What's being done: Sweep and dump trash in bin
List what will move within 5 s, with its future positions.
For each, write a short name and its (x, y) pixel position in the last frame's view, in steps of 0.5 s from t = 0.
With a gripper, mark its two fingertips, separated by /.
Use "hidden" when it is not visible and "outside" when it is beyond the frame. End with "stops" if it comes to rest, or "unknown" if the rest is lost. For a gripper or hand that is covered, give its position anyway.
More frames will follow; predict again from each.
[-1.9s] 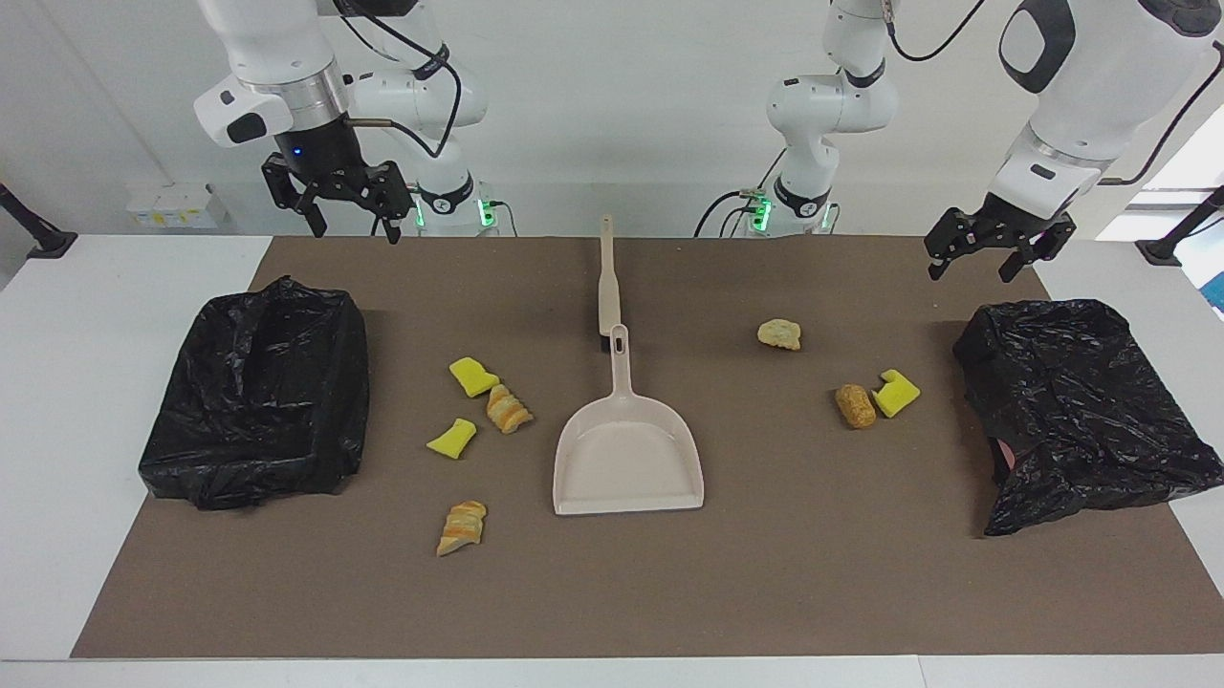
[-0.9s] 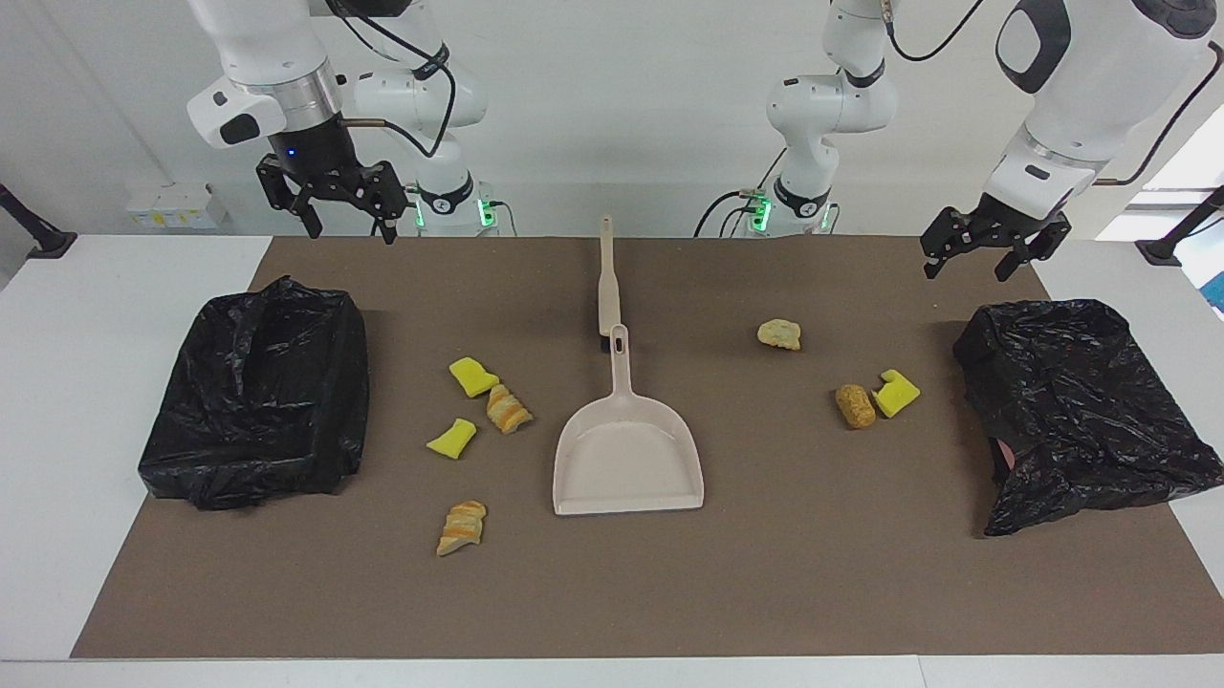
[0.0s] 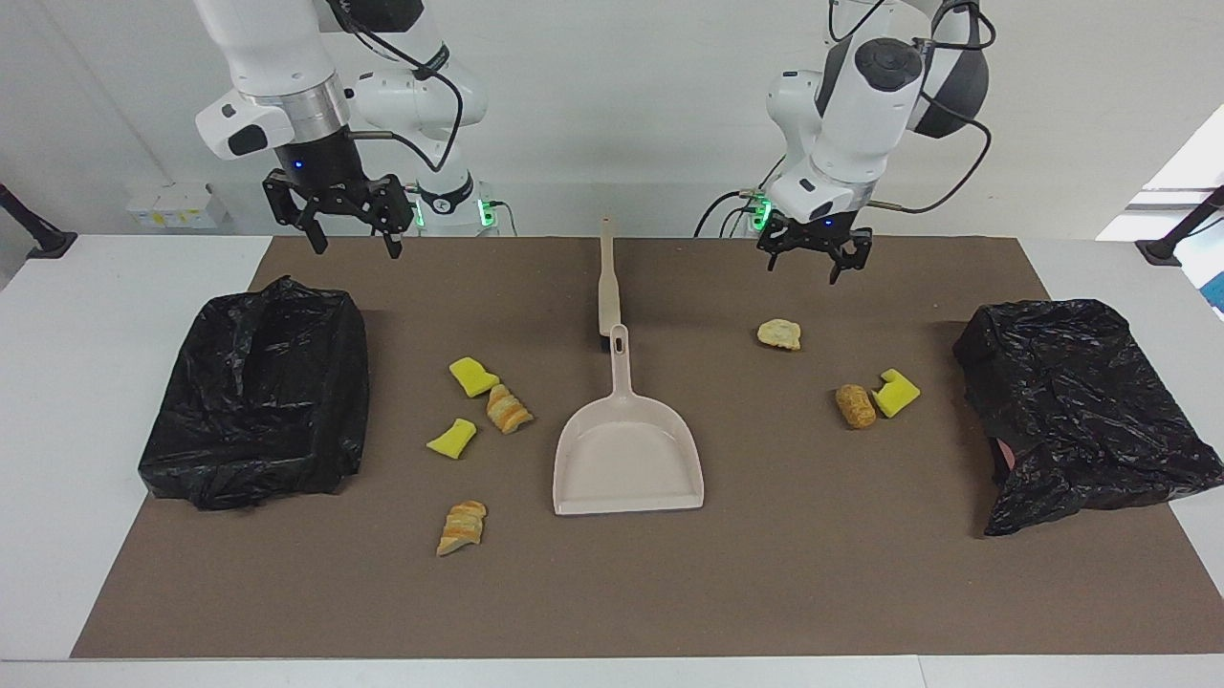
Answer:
beige dustpan: (627, 447) (627, 447) (627, 447) (627, 447) (627, 447) (627, 447) (633, 440) (629, 432) (612, 419) (609, 398) (623, 382)
beige hand brush: (608, 290) (608, 290) (608, 290) hidden hidden hidden hidden hidden (725, 344) (834, 371) (915, 375)
robot's left gripper: (772, 268)/(829, 279) (687, 260)/(738, 271) (611, 263)/(657, 273) (584, 256)/(626, 264) (580, 255)/(622, 262) (596, 260)/(611, 262) (604, 259)/(616, 261) (636, 273)/(648, 273) (706, 311)/(720, 309) (805, 333)/(818, 328) (898, 338)/(911, 333)
robot's right gripper: (324, 249)/(393, 254) (391, 291)/(459, 292) (511, 347)/(572, 347) (574, 376)/(630, 373) (591, 390)/(641, 386) (601, 386)/(632, 383) (612, 375)/(629, 372) (573, 380)/(590, 371) (549, 380)/(560, 366) (538, 385)/(542, 369) (561, 373)/(561, 358)

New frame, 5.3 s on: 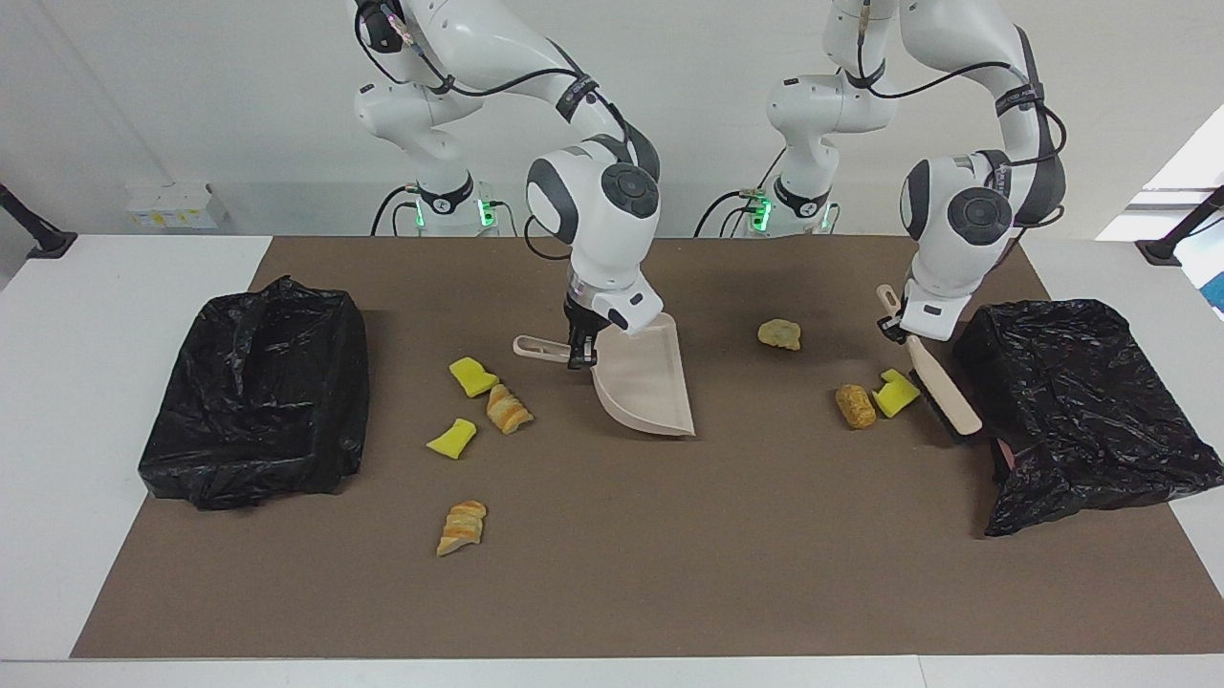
beige hand brush: (937, 373) (891, 373) (811, 372) (747, 363) (726, 346) (758, 322) (797, 314) (800, 297) (771, 311) (718, 329) (727, 358)
yellow sponge piece: (895, 394) (862, 400) (789, 407) (720, 397) (668, 383) (635, 365) stops
brown bread roll: (855, 405) (837, 411) (785, 433) (747, 448) (727, 456) stops
pale bread chunk: (778, 334) (778, 334) (778, 334) (778, 334) (778, 334) (778, 334) (778, 334) (778, 334) (759, 346) (705, 367) (674, 369)
robot's left gripper: (899, 341)/(912, 336) (840, 342)/(854, 339) (744, 335)/(758, 335) (680, 309)/(693, 311) (690, 293)/(704, 292) (739, 278)/(750, 272) (787, 272)/(797, 264) (756, 264)/(766, 258) (722, 292)/(733, 287) (666, 295)/(678, 293) (660, 298)/(673, 298)

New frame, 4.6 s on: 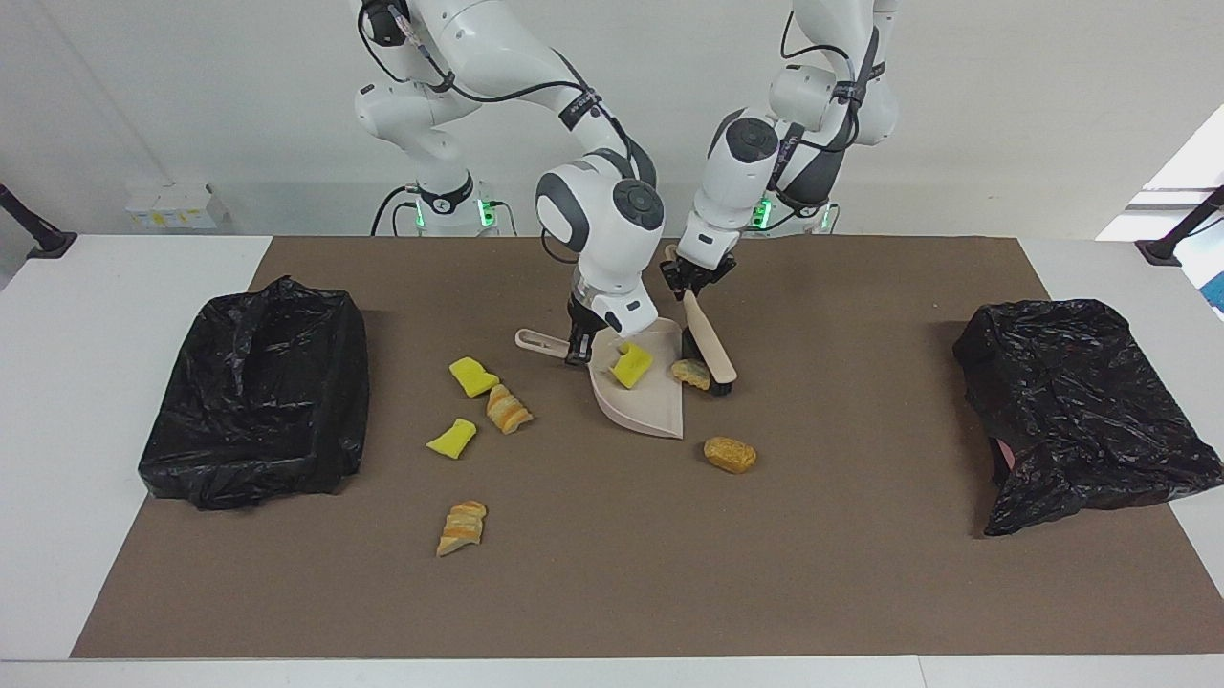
beige dustpan: (631, 375) (629, 376) (627, 378) (626, 379) (625, 380) (625, 380) (623, 379) (584, 377) (476, 376) (332, 373) (244, 357)
beige hand brush: (704, 333) (734, 366) (769, 401) (756, 411) (740, 416) (703, 389) (721, 385) (740, 377) (701, 338) (663, 305) (658, 296)
yellow sponge piece: (631, 363) (625, 361) (620, 359) (620, 360) (620, 361) (617, 359) (613, 361) (574, 363) (468, 363) (328, 356) (235, 338)
brown bread roll: (729, 453) (729, 453) (728, 453) (713, 449) (697, 437) (669, 397) (654, 383) (617, 383) (512, 381) (364, 378) (268, 367)
pale bread chunk: (690, 373) (669, 369) (650, 365) (649, 367) (648, 369) (646, 364) (641, 362) (603, 360) (502, 355) (366, 349) (275, 338)
robot's left gripper: (655, 290)/(667, 289) (675, 308)/(689, 308) (758, 362)/(773, 363) (780, 386)/(794, 389) (745, 368)/(757, 376) (703, 334)/(714, 343) (736, 347)/(750, 350) (733, 339)/(747, 339) (682, 302)/(695, 300) (641, 264)/(653, 263) (636, 265)/(648, 263)
robot's right gripper: (571, 363)/(573, 349) (570, 363)/(572, 349) (566, 364)/(569, 350) (566, 363)/(569, 349) (566, 363)/(569, 349) (566, 363)/(569, 349) (565, 367)/(567, 353) (523, 373)/(525, 358) (398, 372)/(403, 355) (248, 360)/(260, 344) (148, 328)/(162, 313)

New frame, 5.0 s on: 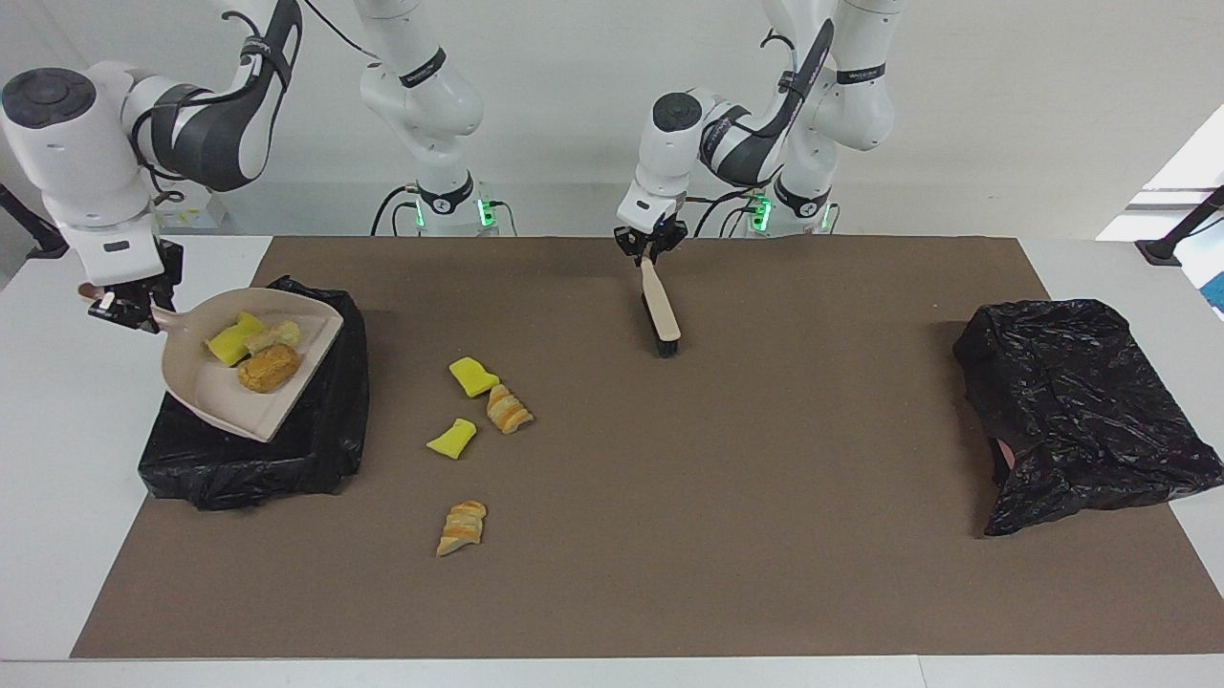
beige dustpan: (245, 357) (225, 353) (216, 351) (216, 346) (205, 341) (215, 343) (346, 381) (421, 409) (561, 443) (660, 463) (674, 456)
yellow sponge piece: (235, 338) (224, 333) (226, 331) (248, 332) (266, 347) (273, 367) stops
brown bread roll: (268, 367) (270, 370) (289, 376) (273, 415) (255, 439) stops
pale bread chunk: (275, 338) (267, 340) (274, 342) (300, 336) (314, 331) (314, 331) hidden (314, 331) stops
robot's left gripper: (636, 265)/(648, 263) (639, 268)/(658, 267) (660, 298)/(704, 292) (733, 332)/(783, 330) (831, 343)/(885, 346) (903, 318)/(962, 321) (929, 284)/(994, 287) stops
robot's right gripper: (151, 330)/(165, 314) (114, 313)/(127, 297) (129, 304)/(138, 288) (136, 302)/(142, 285) (122, 294)/(127, 277) (119, 288)/(129, 272) (278, 331)/(294, 319) (434, 374)/(454, 367) (577, 398)/(597, 397) (650, 392)/(668, 392) (662, 389)/(681, 389)

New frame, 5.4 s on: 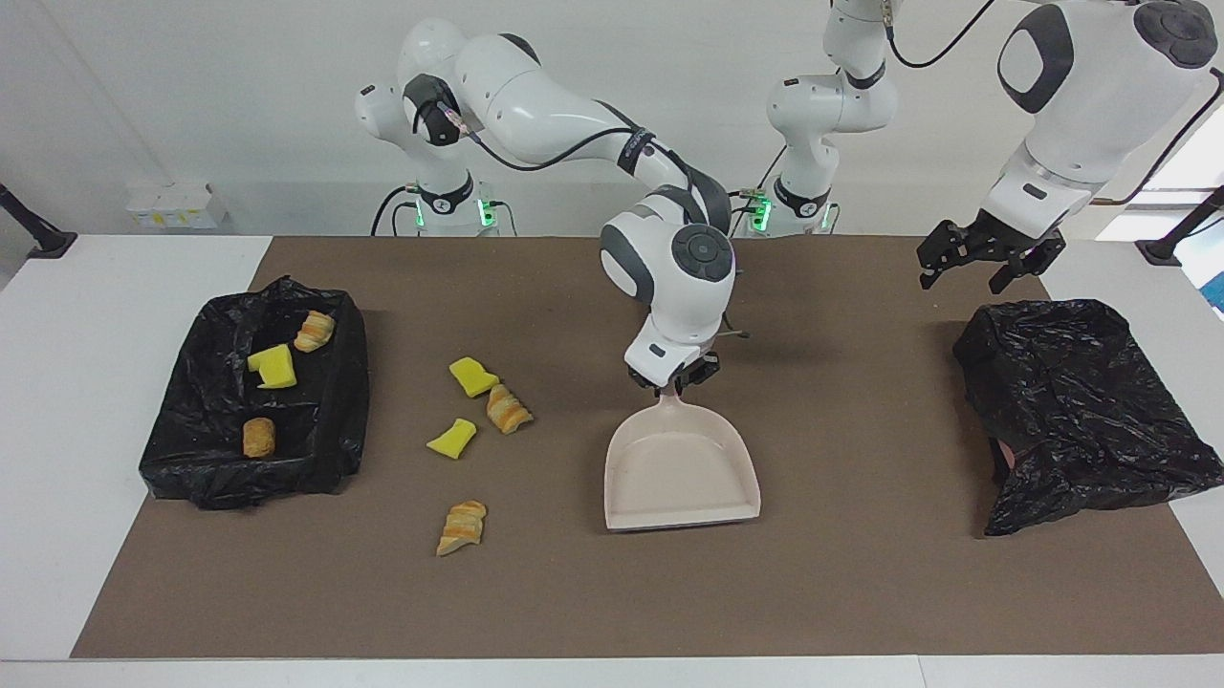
beige dustpan: (679, 461) (678, 462) (677, 462) (677, 462) (677, 462) (677, 462) (677, 462) (677, 463) (679, 467) (697, 469) (687, 424)
beige hand brush: hidden hidden hidden (658, 294) (658, 294) (658, 294) hidden (590, 289) (507, 308) (427, 341) (470, 354)
yellow sponge piece: (472, 376) (472, 376) (472, 376) (472, 376) (472, 376) (472, 376) (472, 376) (472, 376) (472, 376) (472, 376) (505, 379)
robot's left gripper: (929, 283)/(993, 287) (929, 283)/(993, 287) (927, 283)/(991, 287) (872, 297)/(938, 303) (764, 339)/(826, 342) (670, 365)/(726, 365) (634, 364)/(685, 363) (645, 370)/(668, 368) (681, 381)/(698, 383) (742, 370)/(759, 378) (766, 359)/(776, 373)
robot's right gripper: (655, 395)/(676, 393) (639, 391)/(682, 389) (618, 300)/(674, 296) (624, 251)/(673, 244) (617, 244)/(661, 237) (631, 253)/(666, 248) (644, 250)/(657, 250) (586, 242)/(599, 243) (484, 271)/(497, 276) (450, 288)/(463, 293) (493, 296)/(506, 299)

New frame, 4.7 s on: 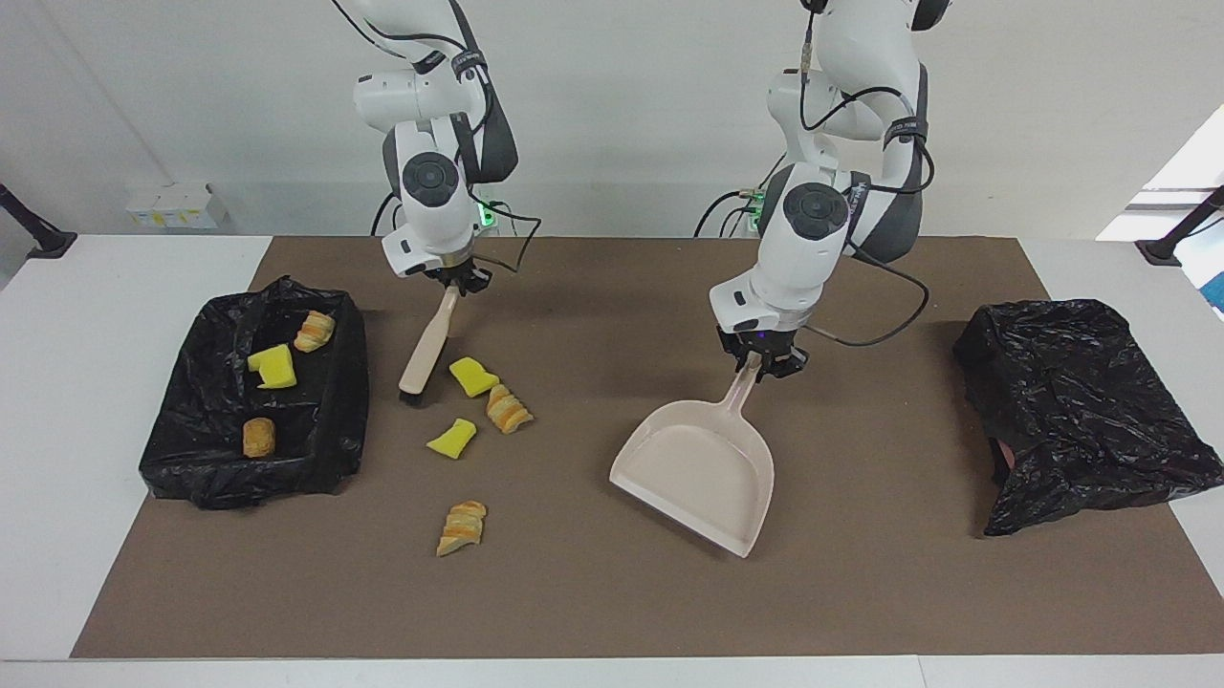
beige dustpan: (700, 464) (679, 401) (657, 393) (644, 386) (641, 385) (640, 386) (640, 391) (639, 400) (637, 400) (637, 396) (630, 383)
beige hand brush: (428, 342) (493, 361) (508, 375) (546, 371) (578, 363) (563, 374) (488, 430) (435, 483) (499, 465) (575, 414) (588, 362)
yellow sponge piece: (472, 376) (524, 380) (539, 386) (578, 372) (605, 359) (607, 360) (604, 371) (599, 386) (593, 389) (595, 383) (602, 358)
striped croissant piece: (507, 409) (530, 419) (539, 420) (579, 408) (613, 397) (619, 397) (620, 406) (622, 418) (623, 419) (627, 412) (647, 386)
striped croissant piece: (461, 527) (461, 527) (461, 527) (461, 527) (461, 527) (461, 527) (461, 527) (465, 523) (517, 491) (592, 430) (616, 393)
robot's left gripper: (754, 362)/(769, 373) (764, 356)/(772, 371) (733, 349)/(739, 363) (724, 344)/(730, 358) (724, 346)/(730, 360) (723, 346)/(730, 360) (719, 345)/(728, 358) (707, 341)/(718, 352) (699, 333)/(711, 343) stops
robot's right gripper: (460, 291)/(473, 295) (502, 309)/(515, 312) (527, 329)/(540, 331) (563, 315)/(576, 314) (566, 314)/(580, 312) (508, 345)/(522, 344) (445, 392)/(461, 392) (411, 427)/(428, 427) (470, 402)/(486, 398) (538, 360)/(551, 355) (556, 306)/(569, 300)

